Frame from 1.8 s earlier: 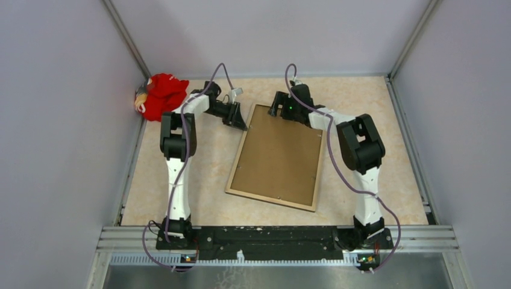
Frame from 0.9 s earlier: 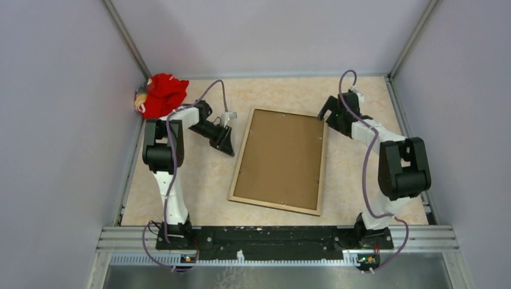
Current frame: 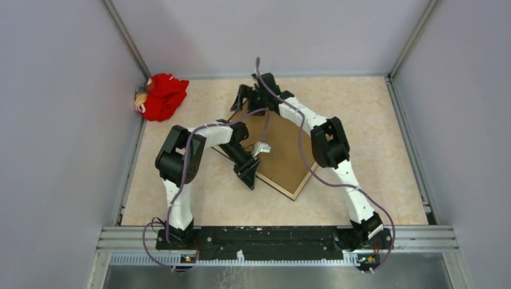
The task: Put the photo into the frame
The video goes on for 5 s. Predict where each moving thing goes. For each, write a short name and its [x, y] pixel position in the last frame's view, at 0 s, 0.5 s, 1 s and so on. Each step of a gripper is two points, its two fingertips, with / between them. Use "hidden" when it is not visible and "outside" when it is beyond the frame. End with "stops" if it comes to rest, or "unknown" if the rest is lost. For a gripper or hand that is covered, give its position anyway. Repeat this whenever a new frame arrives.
picture frame with photo: [272, 143] [272, 143] [272, 143] [279, 149] [289, 156] stops
robot's left gripper: [251, 184]/[253, 188] [239, 152]/[241, 159] [213, 124]/[216, 125] [221, 152]/[223, 153] [226, 155]/[228, 156] [232, 155]/[234, 155] [233, 155]/[234, 155] [233, 155]/[234, 155] [233, 155]/[234, 155] [225, 145]/[231, 147] [215, 137]/[223, 142]
robot's right gripper: [232, 110]/[248, 114] [254, 98]/[270, 103] [280, 129]/[298, 133] [282, 140]/[299, 145] [247, 146]/[262, 149] [236, 145]/[249, 147] [230, 144]/[242, 146] [227, 144]/[239, 147] [228, 145]/[241, 147] [266, 178]/[277, 167] [275, 195]/[282, 185]

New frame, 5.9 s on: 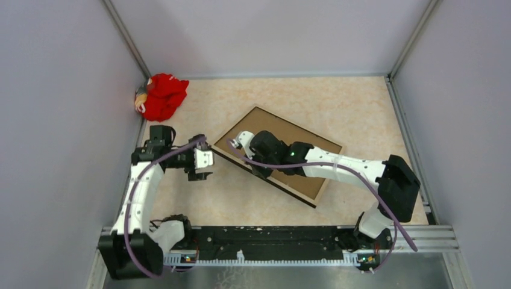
picture frame with photo: [281, 151] [275, 149] [272, 146] [271, 145] [269, 141] [267, 134] [265, 127] [269, 136] [267, 146] [267, 152] [267, 152]
robot's left gripper: [211, 147]/[213, 172] [222, 147]/[218, 162] [223, 142]/[222, 146] [222, 139]/[222, 144] [222, 139]/[221, 143] [208, 107]/[214, 132] [186, 86]/[200, 110] [193, 103]/[207, 122] [199, 126]/[212, 139] [200, 126]/[214, 138] [197, 138]/[214, 142]
robot's right gripper: [255, 170]/[256, 169] [249, 162]/[249, 161] [248, 157]/[255, 148] [269, 172]/[277, 155] [278, 164]/[280, 159] [266, 148]/[269, 144] [270, 112]/[273, 111] [300, 136]/[303, 137] [299, 151]/[302, 152] [304, 155]/[322, 159] [358, 136]/[380, 147]

